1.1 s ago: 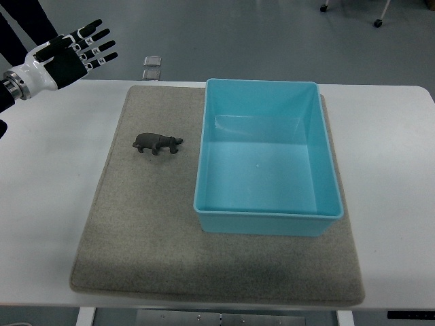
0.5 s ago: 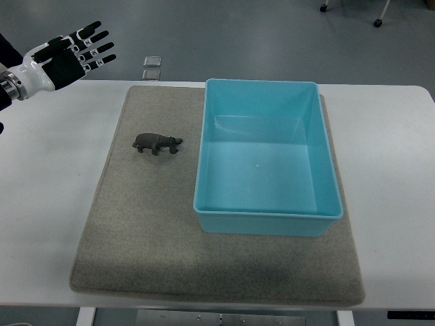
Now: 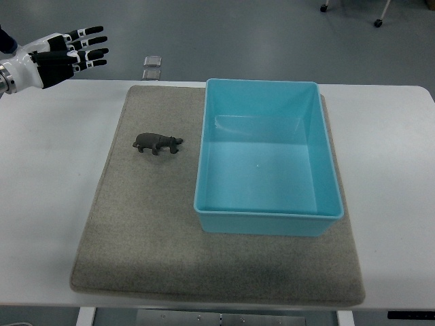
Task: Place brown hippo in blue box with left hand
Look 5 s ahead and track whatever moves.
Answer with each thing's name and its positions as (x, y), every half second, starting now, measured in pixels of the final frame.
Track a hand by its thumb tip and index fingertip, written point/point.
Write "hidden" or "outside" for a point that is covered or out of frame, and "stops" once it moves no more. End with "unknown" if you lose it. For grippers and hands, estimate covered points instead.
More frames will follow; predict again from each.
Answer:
brown toy hippo: (157, 143) (157, 143) (157, 143) (157, 143) (158, 142) (159, 142) (156, 135) (172, 121) (200, 105) (236, 129) (250, 149)
left robot hand: (103, 54)/(103, 29) (126, 119)/(138, 69) (121, 145)/(145, 98) (141, 154)/(166, 108) (151, 152)/(168, 127) (154, 150)/(168, 134) (151, 143)/(165, 128) (165, 129)/(182, 114) (192, 113)/(212, 98) (227, 135)/(247, 124) (235, 150)/(271, 118)

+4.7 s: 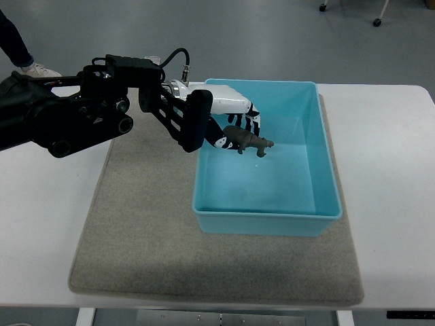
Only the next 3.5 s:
brown toy hippo: (247, 140) (251, 154) (249, 158) stops
left robot hand: (239, 146)/(258, 135) (232, 151)/(278, 107) (212, 105)/(234, 51) (183, 69)/(188, 20) (145, 54)/(146, 27) (117, 52)/(123, 40) (102, 41)/(111, 34) (98, 33)/(109, 27)

